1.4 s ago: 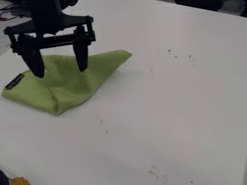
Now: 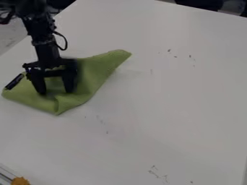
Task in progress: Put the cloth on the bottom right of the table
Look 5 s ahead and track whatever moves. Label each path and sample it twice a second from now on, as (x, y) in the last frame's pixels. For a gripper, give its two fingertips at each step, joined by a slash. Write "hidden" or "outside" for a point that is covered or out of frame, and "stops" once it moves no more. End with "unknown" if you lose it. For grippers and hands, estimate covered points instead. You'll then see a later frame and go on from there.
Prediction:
green cloth: (66, 81) (78, 86) (90, 91) (103, 97) (123, 105) (138, 130) (134, 150) stops
black robot gripper: (42, 94)/(69, 92) (56, 101)/(83, 99) (70, 108)/(97, 106) (86, 116)/(113, 113) (108, 124)/(137, 123) (121, 155)/(154, 154) (119, 182)/(154, 180) (112, 167)/(150, 167) (107, 148)/(149, 146) (93, 119)/(136, 115) (73, 88)/(111, 86)

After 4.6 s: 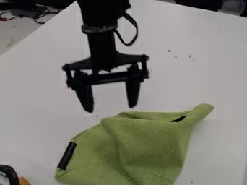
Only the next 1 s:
black robot gripper: (90, 112)/(132, 107) (68, 82)/(106, 80) (52, 68)/(83, 68)

